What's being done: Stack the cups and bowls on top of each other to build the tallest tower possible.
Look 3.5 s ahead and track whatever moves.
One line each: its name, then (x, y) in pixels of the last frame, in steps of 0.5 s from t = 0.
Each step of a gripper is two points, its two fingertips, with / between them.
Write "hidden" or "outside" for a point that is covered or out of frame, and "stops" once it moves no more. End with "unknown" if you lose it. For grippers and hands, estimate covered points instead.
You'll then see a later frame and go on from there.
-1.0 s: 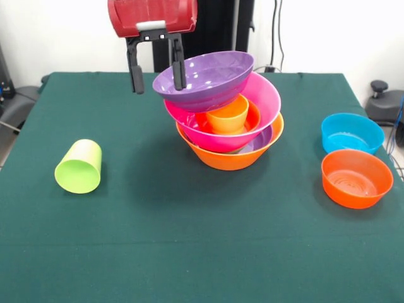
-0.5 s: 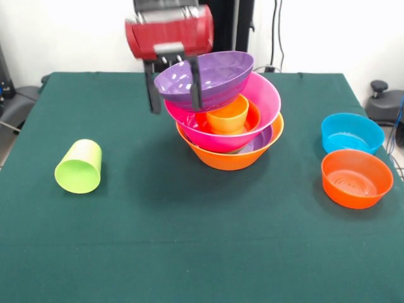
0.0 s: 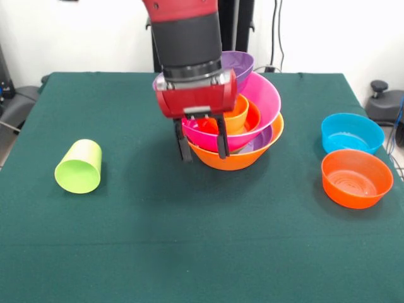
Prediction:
gripper: (221, 161)/(194, 163) (214, 165)/(188, 166) (201, 173)/(176, 173) (187, 205)/(163, 204) (181, 223)/(158, 222) (181, 225)/(159, 224) (182, 221)/(159, 219) (180, 219)/(156, 218)

